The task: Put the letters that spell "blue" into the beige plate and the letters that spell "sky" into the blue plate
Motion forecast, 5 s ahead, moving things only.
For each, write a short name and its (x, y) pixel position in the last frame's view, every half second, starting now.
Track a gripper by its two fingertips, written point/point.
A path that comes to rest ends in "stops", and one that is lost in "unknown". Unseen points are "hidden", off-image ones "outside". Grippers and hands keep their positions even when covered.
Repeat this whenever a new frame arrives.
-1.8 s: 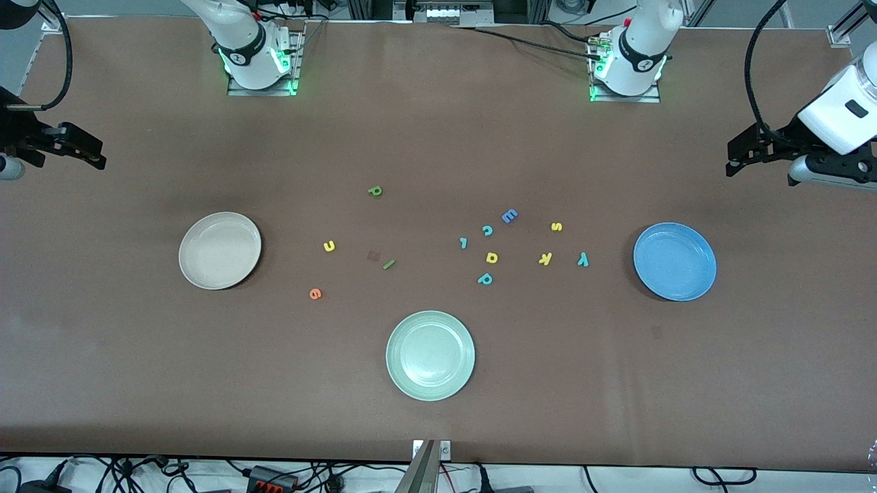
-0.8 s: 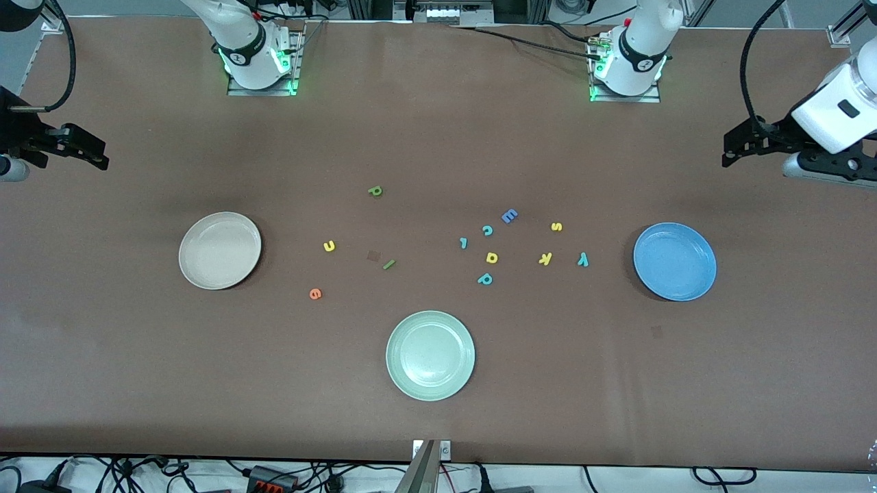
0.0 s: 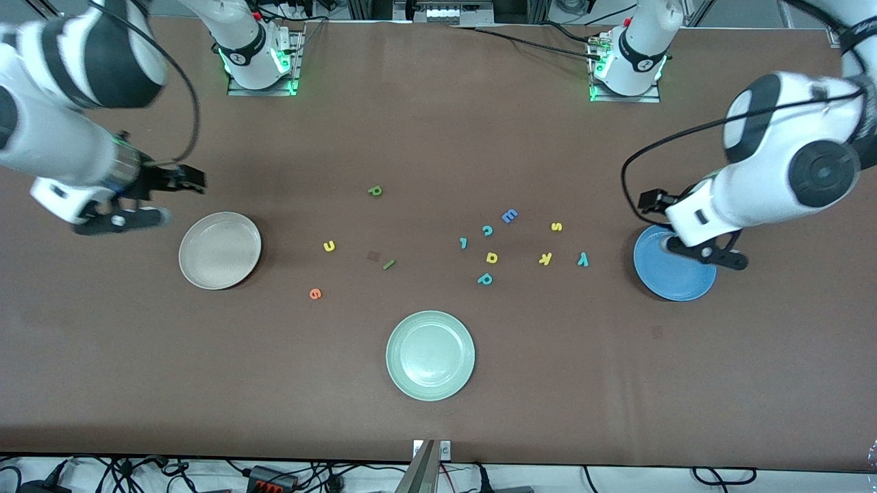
yellow letter u: (329, 246) (329, 246) (329, 246) (329, 246) (329, 246) hidden hidden hidden hidden hidden (225, 244)
yellow letter k: (545, 259) hidden hidden hidden hidden hidden hidden hidden hidden hidden (656, 262)
robot's left gripper: (646, 209)/(691, 221) (588, 243)/(629, 253) (548, 257)/(584, 267) (526, 253)/(559, 264) (527, 253)/(549, 260) (536, 256)/(545, 259) (580, 255)/(589, 257) (658, 259)/(667, 260) (646, 259)/(670, 262) (593, 256)/(631, 260) (563, 256)/(598, 262)
robot's right gripper: (149, 196)/(197, 190) (244, 225)/(284, 217) (306, 225)/(342, 221) (315, 236)/(345, 234) (318, 240)/(342, 238) (319, 245)/(343, 242) (323, 246)/(338, 244) (321, 250)/(331, 248) (256, 240)/(266, 240) (219, 236)/(229, 235) (203, 246)/(230, 239)

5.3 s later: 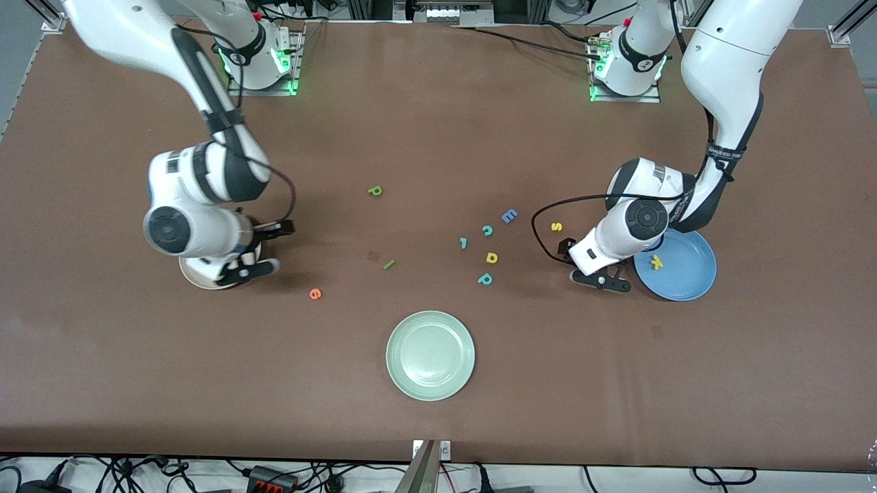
robot's left gripper: (566, 255)/(600, 263) (572, 257)/(594, 262) (577, 260)/(587, 262) (592, 259)/(601, 261) (672, 262)/(682, 265) (660, 249)/(679, 255) (602, 233)/(638, 239) (551, 224)/(585, 228) (543, 220)/(576, 226) (551, 226)/(569, 231) (556, 229)/(565, 231)
robot's right gripper: (250, 241)/(286, 231) (316, 216)/(351, 206) (358, 197)/(391, 190) (360, 195)/(392, 190) (362, 193)/(389, 191) (367, 194)/(381, 192) (349, 207)/(364, 207) (241, 243)/(256, 242) (234, 244)/(250, 241) (237, 258)/(274, 254) (309, 248)/(341, 265)

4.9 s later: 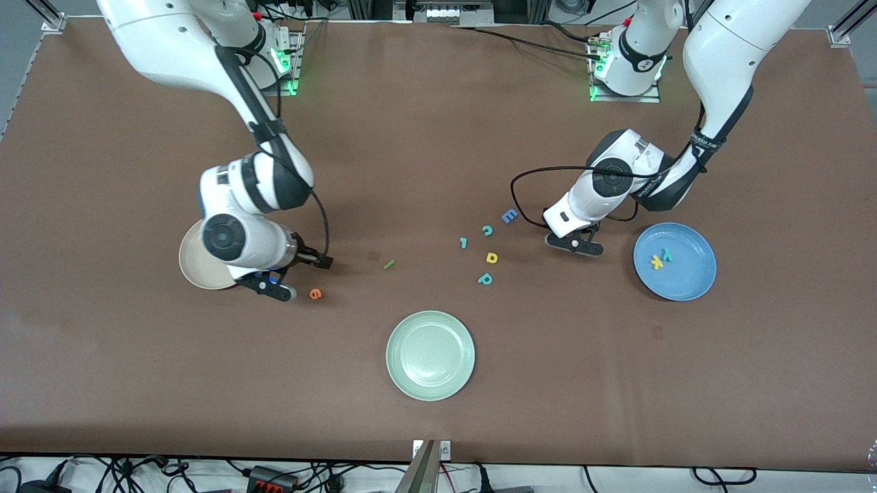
green letter l: (389, 264) (389, 264) (389, 264) (389, 264) hidden hidden hidden hidden hidden (234, 240) (236, 240)
robot's left gripper: (556, 228)/(565, 231) (576, 234)/(586, 236) (664, 254)/(675, 259) (682, 260)/(695, 267) (676, 256)/(711, 275) (684, 231)/(730, 245) (726, 214)/(777, 221) (747, 210)/(805, 209) (735, 197)/(789, 196) (732, 188)/(786, 192) (732, 187)/(786, 191)
robot's right gripper: (289, 247)/(323, 260) (338, 248)/(367, 268) (359, 251)/(384, 273) (367, 256)/(388, 275) (376, 255)/(394, 271) (384, 259)/(395, 269) (388, 264)/(390, 266) (355, 258)/(358, 260) (276, 248)/(279, 249) (230, 238)/(233, 238) (220, 237)/(231, 237)

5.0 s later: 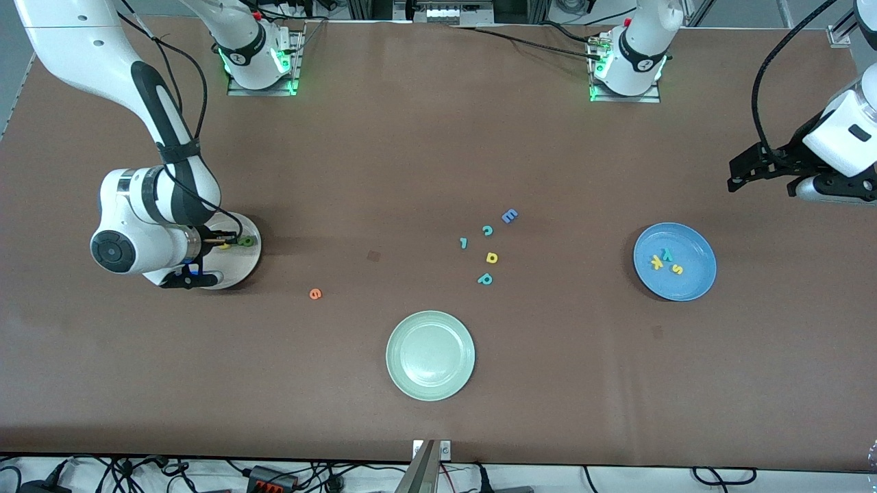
robot's right gripper: (220, 237)/(231, 237) (234, 258)/(271, 250) (268, 279)/(305, 270) (284, 290)/(318, 283) (304, 288)/(328, 284) (307, 293)/(329, 289) (306, 295)/(328, 292) (310, 296)/(321, 294) (277, 293)/(288, 292) (218, 259)/(230, 257) (200, 256)/(211, 252)

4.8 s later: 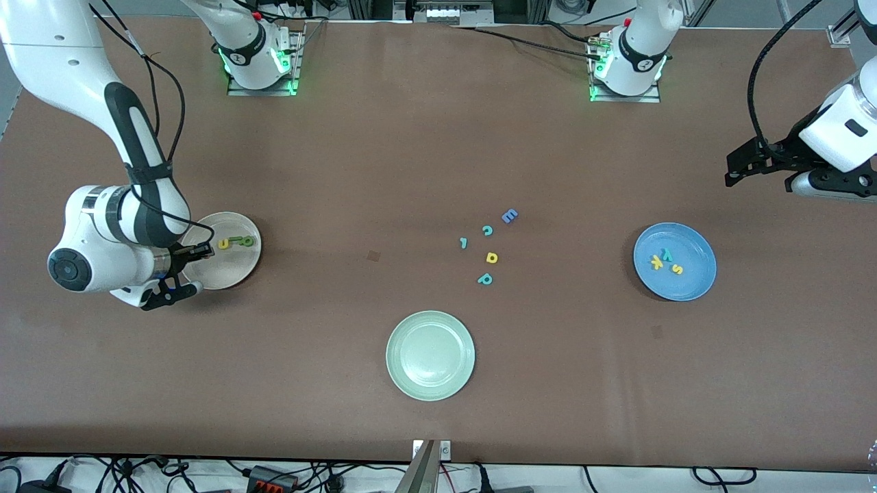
robot's right gripper: (200, 256)/(210, 252) (189, 260)/(213, 251) (117, 240)/(162, 234) (67, 242)/(120, 237) (36, 224)/(93, 223) (24, 199)/(82, 201) (40, 186)/(96, 187) (48, 175)/(102, 176) (48, 175)/(102, 176) (42, 171)/(98, 173) (40, 170)/(95, 173)

